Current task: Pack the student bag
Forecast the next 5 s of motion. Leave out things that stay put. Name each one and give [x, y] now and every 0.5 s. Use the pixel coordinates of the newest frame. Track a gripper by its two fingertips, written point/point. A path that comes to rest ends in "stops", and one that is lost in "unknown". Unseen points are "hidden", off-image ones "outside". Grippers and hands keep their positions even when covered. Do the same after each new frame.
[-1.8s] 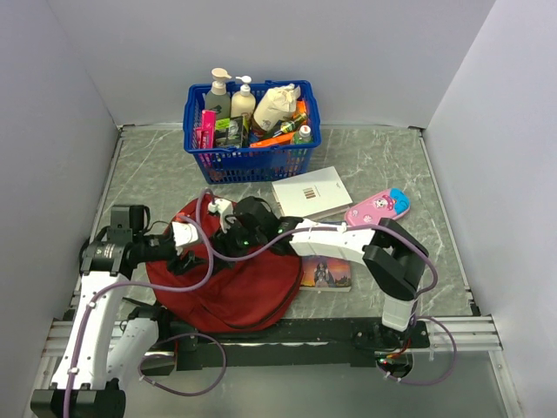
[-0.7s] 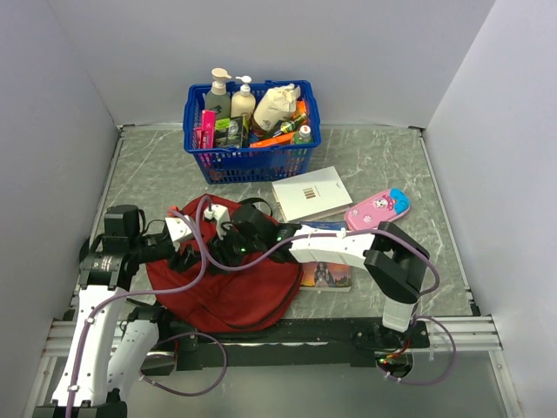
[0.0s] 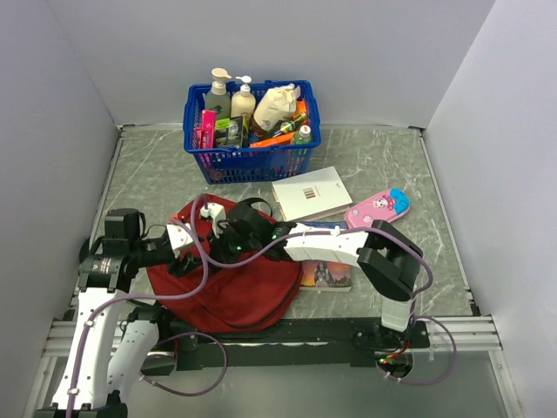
robot's left gripper: [204, 240]/[209, 259] [205, 257]/[207, 277] [209, 260]/[210, 278] [206, 254]/[209, 270] [209, 263]/[209, 263] [206, 266]/[206, 266] [203, 273]/[203, 273] [203, 267]/[203, 273] [210, 228]/[215, 249] [232, 224]/[237, 246] [233, 232]/[234, 234]
robot's right gripper: [207, 264]/[207, 264] [210, 250]/[210, 250] [210, 241]/[210, 241] [212, 242]/[212, 242] [212, 242]/[212, 242] [219, 231]/[219, 231] [236, 215]/[236, 215] [252, 209]/[256, 208] [255, 210]/[275, 205] [283, 223]/[300, 221] [295, 239]/[298, 239]

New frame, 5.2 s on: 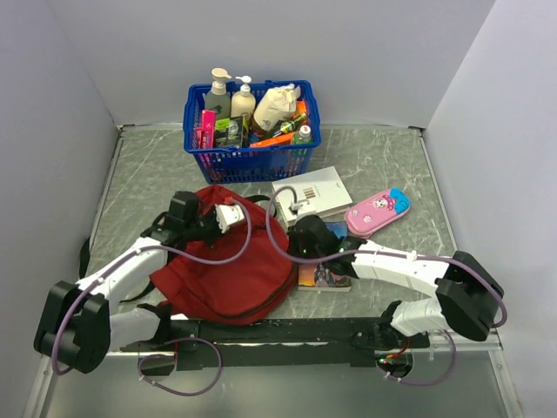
red backpack: [225, 258] [213, 270] [213, 270] [214, 271] [215, 271] [218, 272] [220, 273] stops
robot's left gripper: [230, 230]/[230, 230] [219, 256]/[219, 256] [219, 258]/[219, 258] [222, 259]/[222, 259] [223, 257]/[223, 257] [224, 256]/[224, 256] [229, 251]/[229, 251] [230, 249]/[230, 249] [230, 242]/[231, 256] [257, 197]/[253, 228] [269, 208]/[253, 231]
robot's right gripper: [288, 252]/[288, 252] [275, 253]/[282, 249] [249, 256]/[256, 247] [247, 256]/[253, 245] [249, 261]/[253, 253] [254, 253]/[254, 253] [265, 256]/[265, 256] [272, 254]/[273, 253] stops

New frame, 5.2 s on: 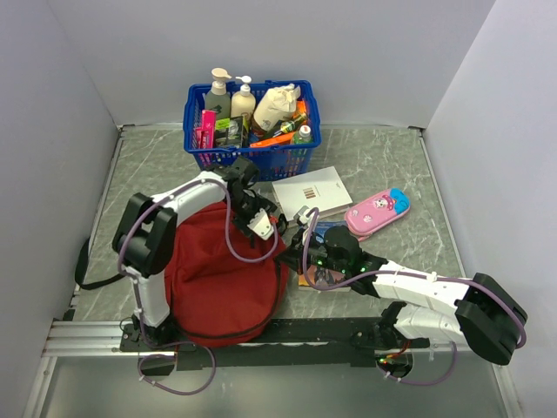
red backpack: [224, 273] [214, 273] [201, 273] [195, 269] [195, 267] [196, 267] [195, 267] [195, 268] [209, 245] [208, 240] [210, 237]
robot's left gripper: [268, 216]/[255, 231] [257, 223]/[257, 223] [202, 214]/[202, 214] [184, 216]/[184, 216] [182, 190]/[187, 201] [238, 214]/[233, 238] [263, 225]/[253, 242] [260, 248]/[260, 248] [253, 197]/[253, 197] [249, 190]/[249, 190] [258, 190]/[258, 190]
robot's right gripper: [276, 256]/[276, 256] [275, 255]/[275, 255] [258, 225]/[258, 225] [271, 238]/[271, 238] [271, 251]/[271, 251] [268, 253]/[268, 253] [267, 252]/[267, 252] [268, 250]/[268, 250] [268, 247]/[268, 247] [249, 278]/[249, 278] [208, 286]/[208, 286]

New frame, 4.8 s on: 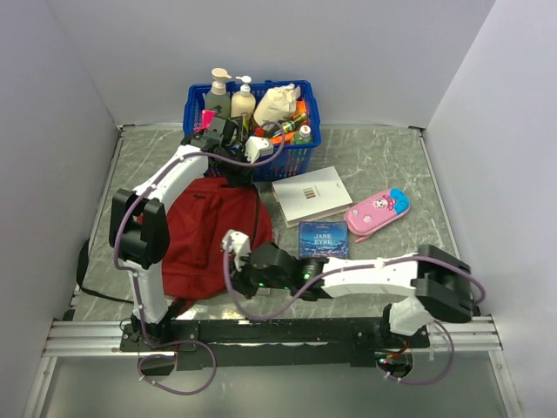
red backpack: [208, 237] [211, 237] [206, 241] [206, 238] [205, 236] [205, 236] [207, 236] [204, 237] [201, 235] [183, 234] [162, 232]
robot's left gripper: [251, 187]/[251, 187] [255, 190]/[260, 198] [244, 196]/[252, 211] [247, 236]/[255, 255] [247, 244]/[253, 256] [249, 249]/[249, 249] [244, 236]/[244, 236] [215, 210]/[215, 210] [191, 204]/[191, 204] [141, 216]/[141, 216] [182, 224]/[182, 224]
robot's right gripper: [225, 285]/[225, 285] [209, 294]/[214, 283] [252, 253]/[263, 241] [269, 241]/[280, 235] [267, 238]/[277, 233] [263, 236]/[272, 232] [274, 247]/[274, 247] [274, 254]/[274, 254] [267, 258]/[281, 253] [271, 263]/[285, 258] [261, 260]/[275, 256]

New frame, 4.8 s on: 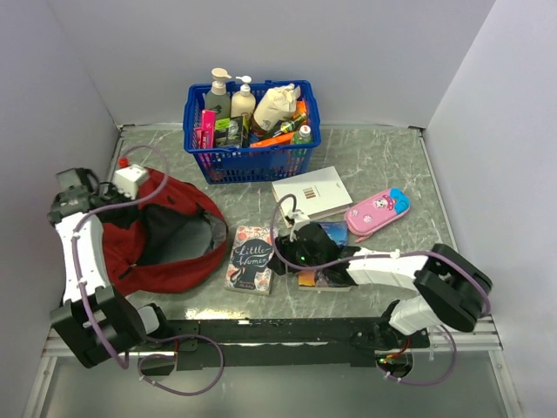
Little Women book: [251, 259] [250, 258] [250, 257] [251, 256] [253, 255] [254, 255] [254, 254] [254, 254] [252, 252] [254, 251] [259, 245]
robot's left gripper: [142, 215]/[142, 215] [211, 242]/[211, 242] [228, 250]/[228, 250] [230, 249]/[230, 249] [232, 249]/[232, 249] [232, 249]/[232, 249] [232, 249]/[232, 249] [232, 249]/[232, 249] [232, 249]/[232, 249] [232, 249]/[232, 249] [220, 227]/[220, 227]
robot's right gripper: [268, 264]/[282, 259] [258, 258]/[271, 255] [254, 251]/[266, 249] [256, 248]/[269, 247] [265, 252]/[279, 252] [263, 253]/[276, 253] [264, 252]/[275, 252] [268, 252]/[273, 254] [255, 241]/[263, 243] [260, 247]/[265, 248] [268, 244]/[270, 244]

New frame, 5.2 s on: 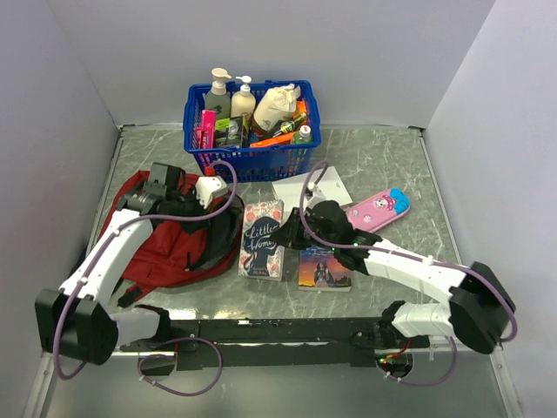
red backpack: [172, 231] [176, 234] [177, 237] [182, 245] [185, 249] stops
Little Women book: [262, 239] [253, 246] [233, 241] [217, 238] hidden hidden hidden hidden hidden hidden hidden
Jane Eyre book: [325, 256] [325, 256] [325, 256] [325, 256] [325, 256] [325, 256] [325, 256] [325, 256] [325, 256] [313, 258] [304, 256]
robot's left gripper: [209, 226]/[209, 226] [206, 230]/[206, 230] [210, 235]/[210, 235] [214, 247]/[214, 247] [217, 249]/[217, 249] [216, 252]/[216, 252] [212, 255]/[212, 255] [218, 249]/[218, 249] stops
robot's right gripper: [271, 237]/[273, 237] [260, 237]/[262, 238] [239, 232]/[241, 232] [220, 227]/[222, 228] [201, 229]/[204, 230] [200, 232]/[215, 238] [236, 230]/[246, 231] [328, 221]/[347, 232] [337, 246]/[355, 257] [321, 248]/[337, 256] [311, 241]/[326, 248]

